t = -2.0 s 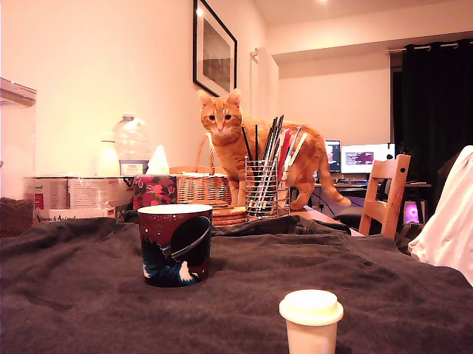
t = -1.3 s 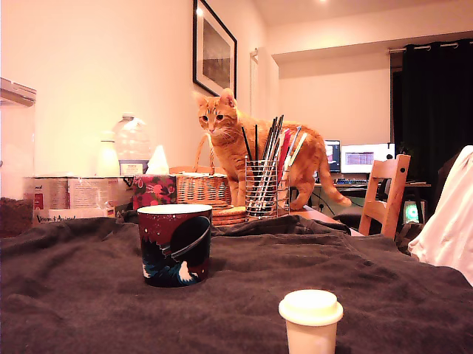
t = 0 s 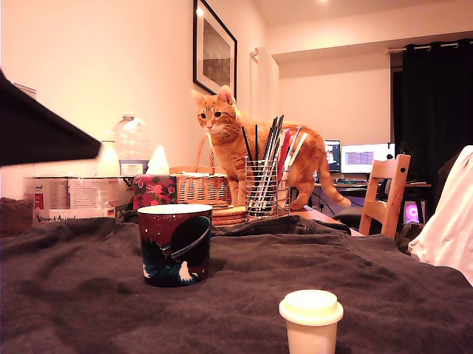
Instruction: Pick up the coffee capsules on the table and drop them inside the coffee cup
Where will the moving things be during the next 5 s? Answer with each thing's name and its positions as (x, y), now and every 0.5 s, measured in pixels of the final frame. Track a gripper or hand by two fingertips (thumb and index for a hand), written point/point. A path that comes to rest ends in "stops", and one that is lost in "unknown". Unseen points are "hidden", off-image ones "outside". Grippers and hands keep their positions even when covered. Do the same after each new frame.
white coffee capsule: (311, 326) (311, 326) (311, 326) (311, 326) (314, 326) (317, 327) (317, 326) (304, 280) (274, 167) (192, 140) (144, 144)
gripper: (98, 153)/(98, 153) (135, 183)/(146, 178) (161, 245)/(175, 254) (233, 265)/(258, 273) (291, 289)/(323, 296) (318, 341)/outside (320, 343)/outside (309, 330)/(333, 341) (275, 179)/(293, 173) (188, 144)/(203, 137) (139, 157)/(155, 152)

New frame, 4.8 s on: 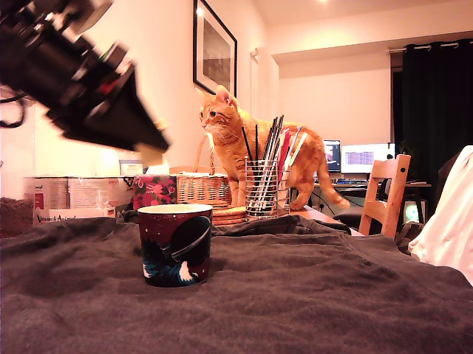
white coffee capsule: (151, 143) (133, 146) (145, 161) (157, 175) (169, 190) (168, 192) hidden hidden hidden hidden hidden
gripper: (150, 152)/(166, 147) (133, 157)/(149, 153) (139, 145)/(155, 141) (159, 155)/(174, 150) (169, 200)/(186, 196) (168, 204)/(185, 200) (162, 206)/(192, 198) (172, 203)/(182, 200) (182, 177)/(182, 177) (177, 144)/(177, 144) (149, 161)/(149, 161)

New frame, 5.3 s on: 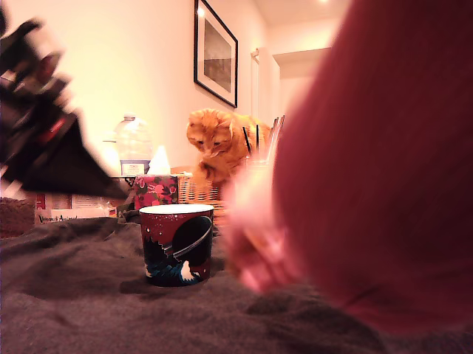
human hand: (231, 260)/(247, 280) (248, 243)/(268, 263) outside outside outside outside outside outside outside outside outside
gripper: (125, 199)/(125, 199) (101, 220)/(101, 220) (124, 194)/(124, 194) (183, 202)/(184, 202) (210, 213)/(217, 210) (218, 226)/(255, 221) (240, 253)/(286, 248) (250, 286)/(303, 281) (248, 310)/(305, 306) (259, 314)/(292, 312) (262, 319)/(288, 319)

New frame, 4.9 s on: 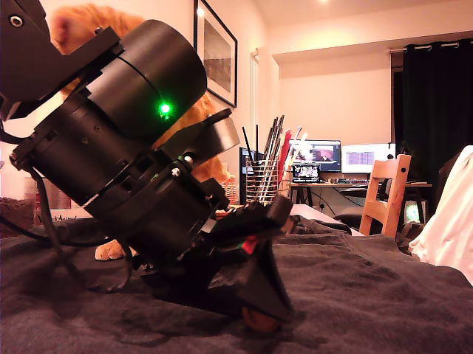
orange coffee capsule: (264, 309) (264, 309) (266, 304) (267, 301) (270, 264) (270, 246) (267, 234) (262, 218) (247, 189) (234, 164) (201, 149)
gripper: (260, 319)/(291, 318) (262, 320)/(287, 319) (262, 317)/(287, 319) (263, 309)/(288, 310) (268, 273)/(292, 272) (268, 252)/(291, 250) (267, 242)/(290, 240) (263, 220)/(285, 216) (244, 193)/(266, 187) (232, 173)/(253, 167) (201, 162)/(222, 155)

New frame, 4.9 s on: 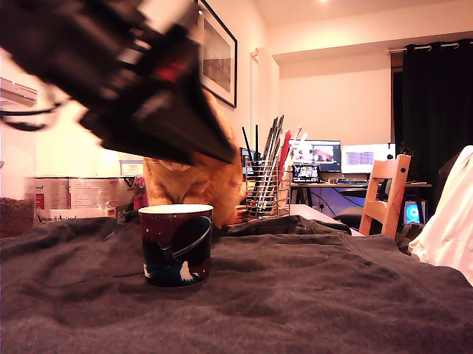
orange coffee capsule: (211, 152) (160, 139) (103, 156) (86, 142) (79, 136) stops
gripper: (214, 164)/(235, 157) (160, 149)/(179, 142) (101, 164)/(121, 160) (76, 144)/(96, 139) stops

